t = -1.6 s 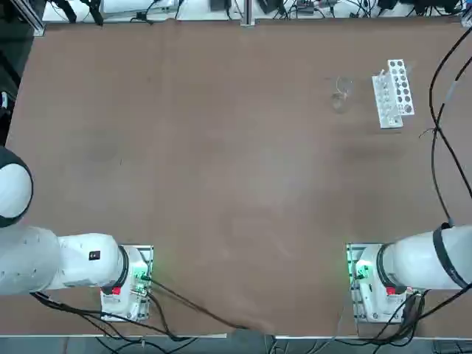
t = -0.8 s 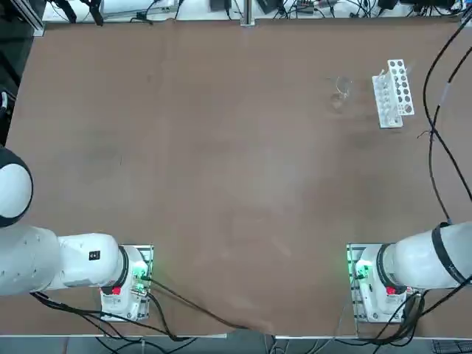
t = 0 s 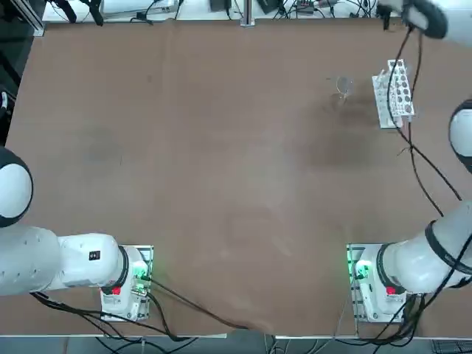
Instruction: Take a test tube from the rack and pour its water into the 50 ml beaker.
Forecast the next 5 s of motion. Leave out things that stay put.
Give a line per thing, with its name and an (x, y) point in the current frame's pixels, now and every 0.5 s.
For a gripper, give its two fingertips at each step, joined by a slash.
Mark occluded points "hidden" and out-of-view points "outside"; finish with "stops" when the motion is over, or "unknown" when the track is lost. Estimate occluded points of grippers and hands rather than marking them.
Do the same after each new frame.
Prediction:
right gripper: (386, 29)/(411, 29) (382, 43)/(407, 45) (379, 56)/(403, 60) (390, 59)/(414, 64) (395, 63)/(417, 68) (395, 65)/(418, 69) (396, 67)/(418, 70) (398, 68)/(418, 71) (403, 69)/(412, 71) (405, 69)/(411, 71) (405, 64)/(411, 66)

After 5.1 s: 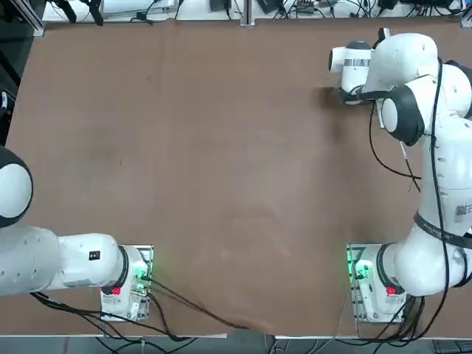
clear glass test tube: hidden hidden hidden hidden (352, 57) (345, 59) (334, 66) (331, 76) (331, 79) (329, 82) (330, 83)
right gripper: (405, 63)/(411, 64) (406, 52)/(412, 53) (404, 43)/(410, 45) (392, 41)/(398, 44) (372, 45)/(376, 48) (355, 51)/(358, 56) (344, 60)/(347, 65) (340, 70)/(342, 75) (339, 75)/(341, 81) (335, 79)/(339, 87) (334, 81)/(338, 90)

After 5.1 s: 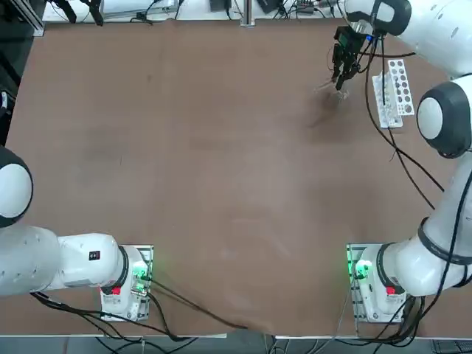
clear glass test tube: (330, 83) (330, 85) (330, 86) (332, 86) (333, 87) (334, 85) (337, 81) (356, 69) (386, 63) hidden hidden
right gripper: (334, 81)/(339, 90) (332, 83)/(338, 91) (331, 83)/(336, 92) (331, 84)/(337, 93) (333, 84)/(339, 93) (337, 82)/(343, 90) (343, 77)/(348, 84) (367, 63)/(370, 69) (396, 53)/(400, 58) (405, 48)/(410, 51) (410, 46)/(416, 49)

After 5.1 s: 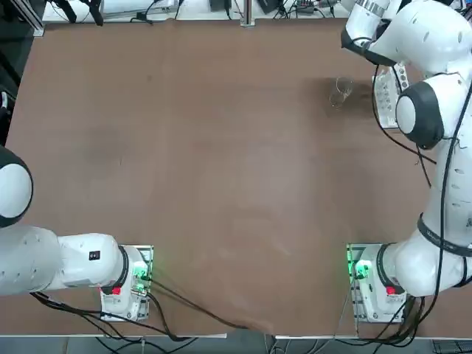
right gripper: (412, 46)/(417, 49) (412, 49)/(418, 51) (411, 51)/(417, 53) (410, 53)/(416, 55) (409, 54)/(415, 56) (409, 55)/(415, 57) (409, 55)/(414, 58) (409, 56)/(414, 58) (408, 58)/(414, 60) stops

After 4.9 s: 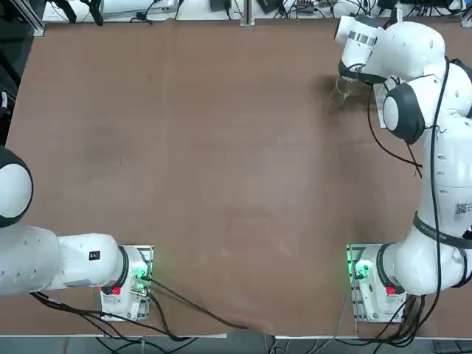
right gripper: (406, 60)/(412, 62) (406, 62)/(412, 64) (406, 65)/(412, 67) (405, 68)/(411, 70) (400, 67)/(415, 71) (396, 60)/(418, 65) (395, 43)/(419, 48) (394, 25)/(420, 28) (392, 15)/(420, 16) (402, 13)/(431, 15) (400, 22)/(429, 24)

